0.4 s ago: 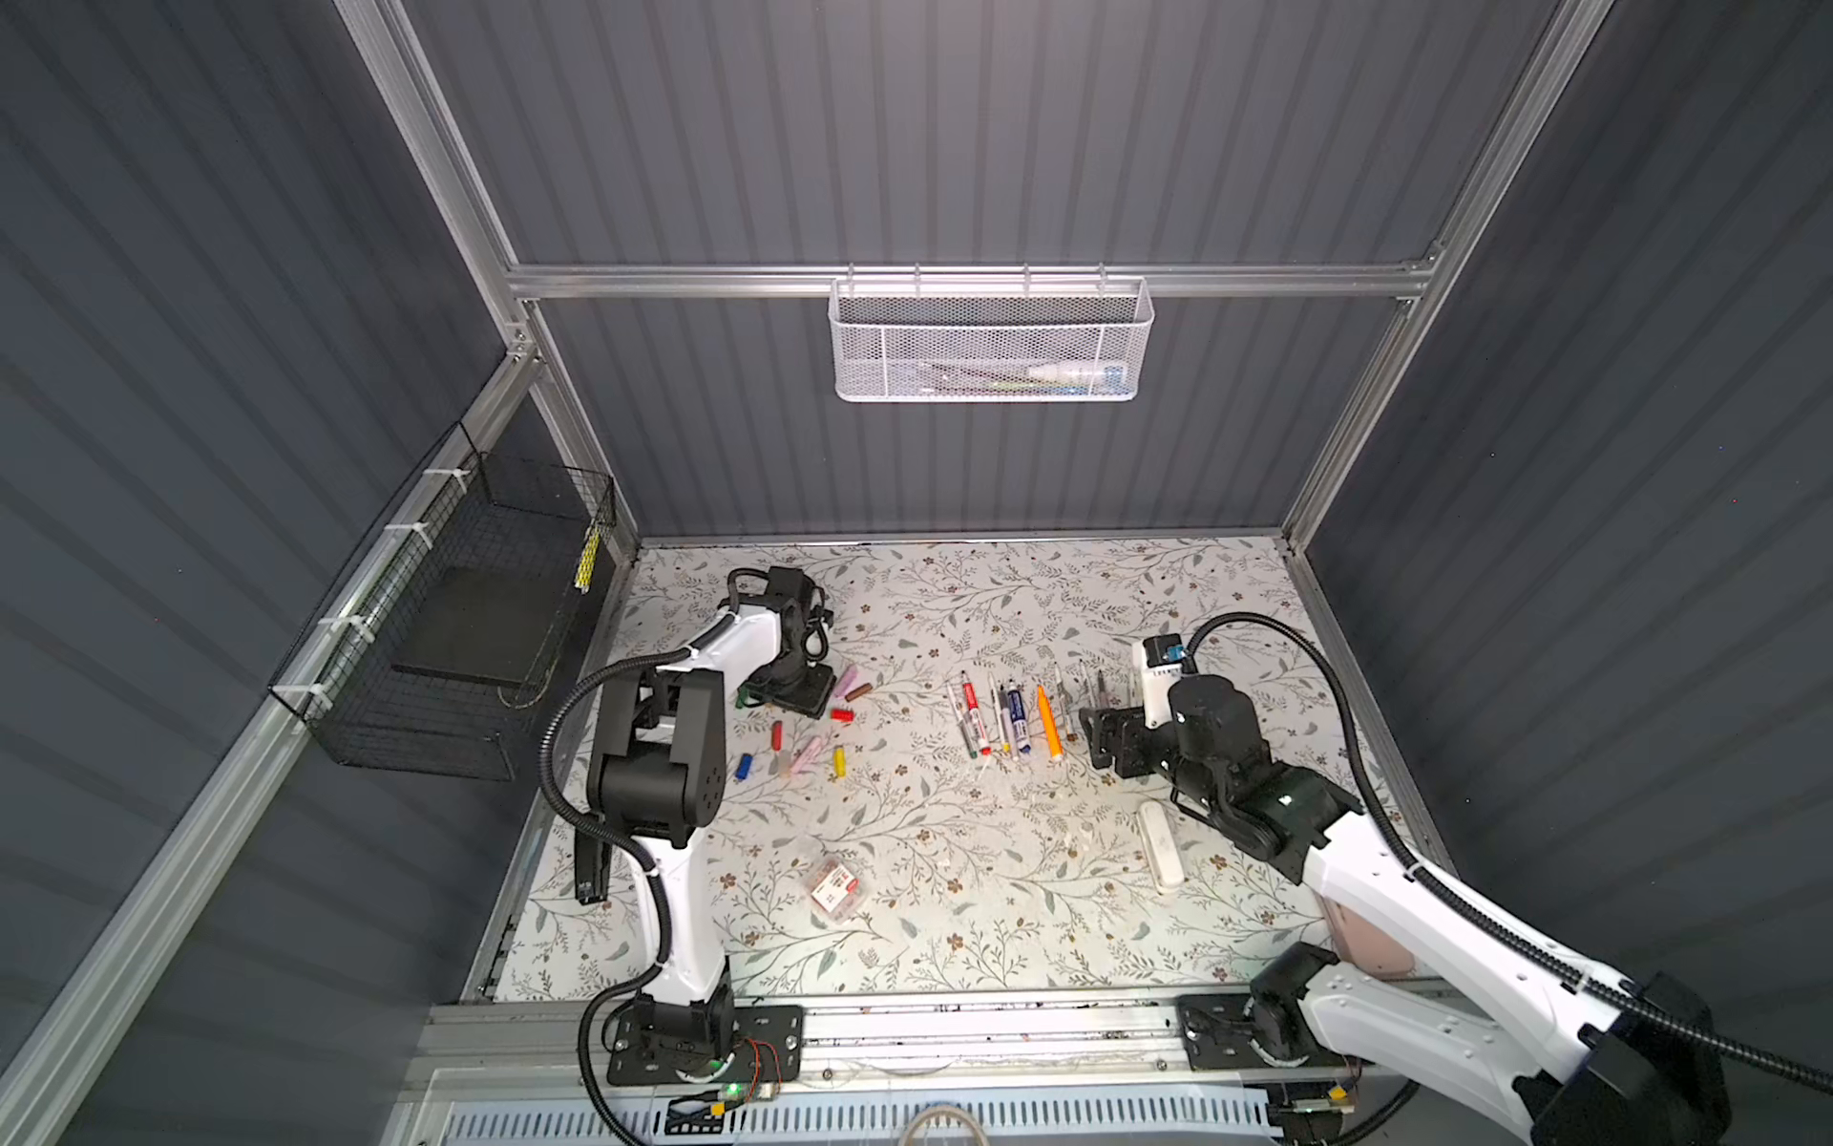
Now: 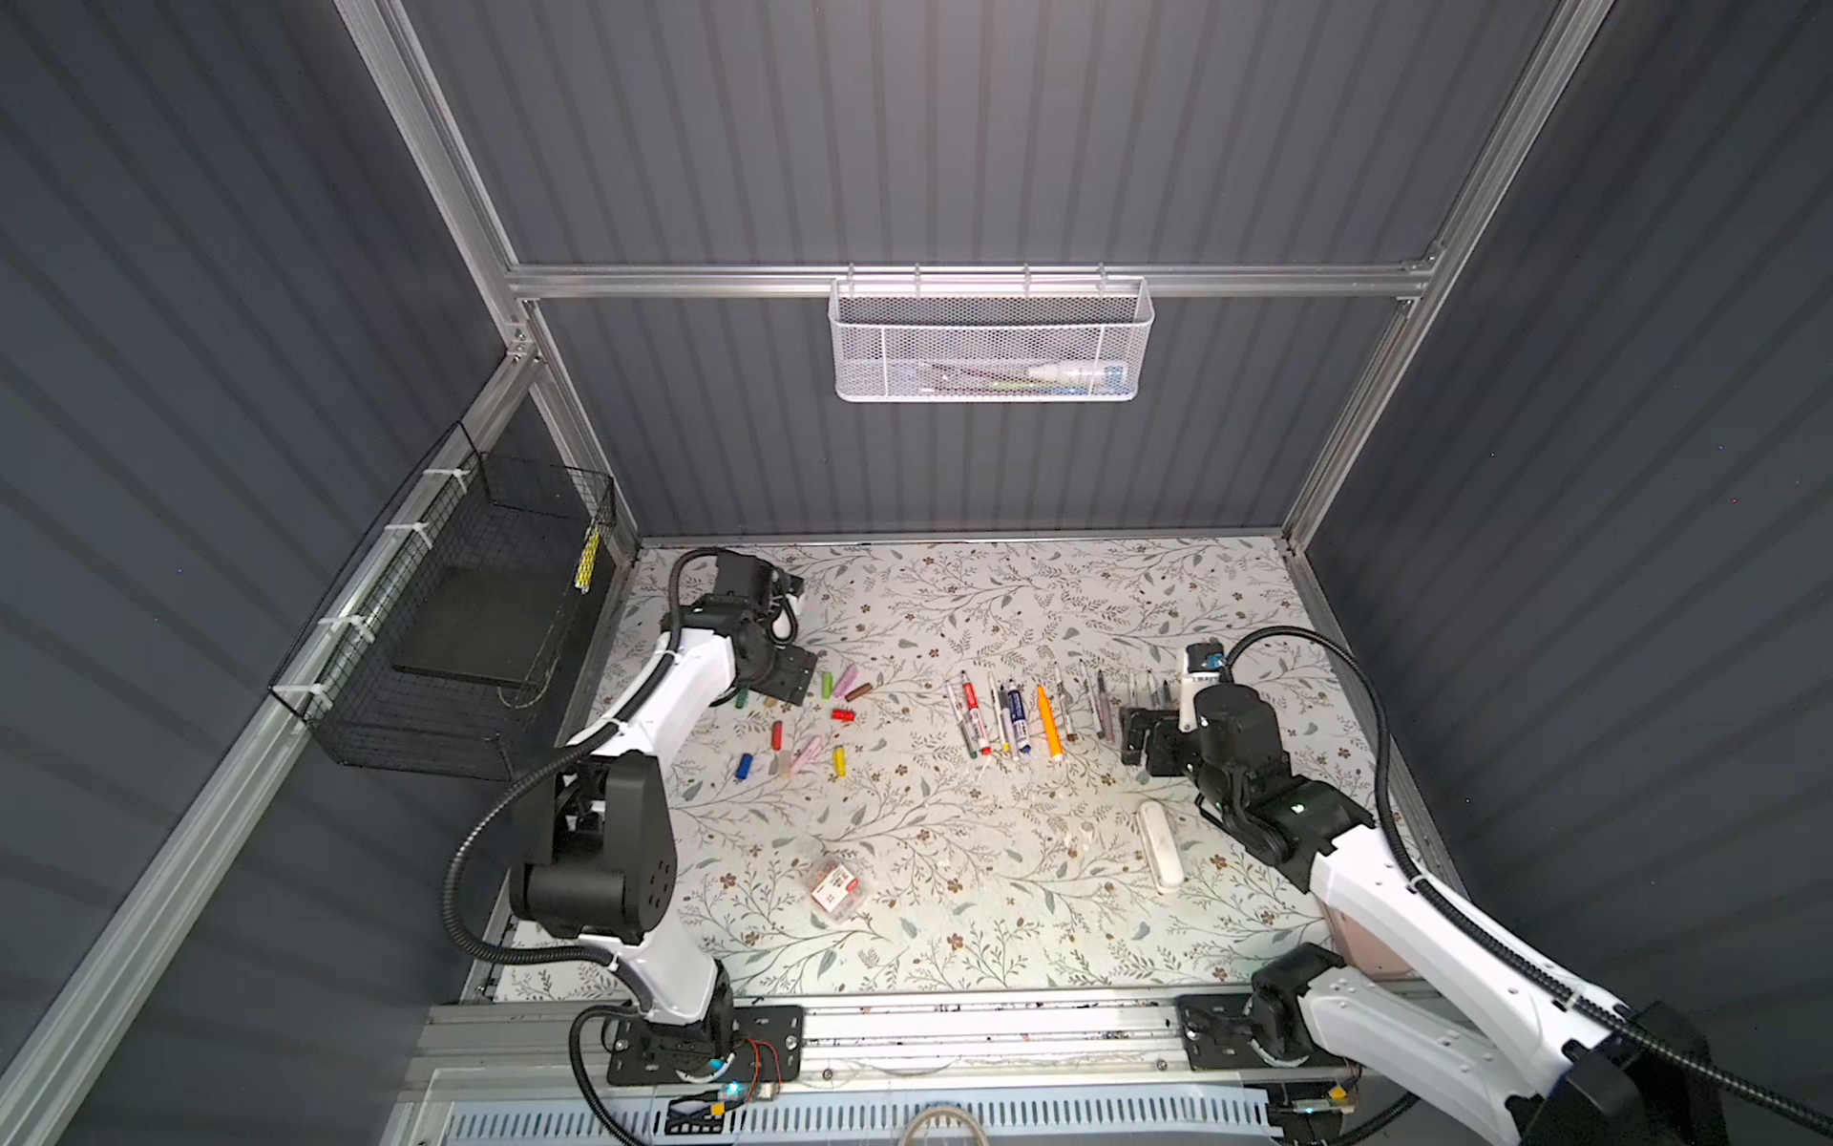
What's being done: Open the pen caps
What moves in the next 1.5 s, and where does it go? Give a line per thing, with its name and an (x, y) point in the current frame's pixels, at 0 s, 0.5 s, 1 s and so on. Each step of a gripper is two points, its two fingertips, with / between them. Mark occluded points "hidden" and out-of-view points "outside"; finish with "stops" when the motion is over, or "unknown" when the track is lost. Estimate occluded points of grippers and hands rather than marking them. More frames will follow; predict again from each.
robot's left gripper: (751, 667)/(803, 683) (732, 682)/(797, 697) (734, 698)/(799, 705) (711, 706)/(778, 702)
robot's right gripper: (1124, 710)/(1197, 710) (1201, 695)/(1277, 711) (1214, 683)/(1289, 698) (1211, 679)/(1283, 694)

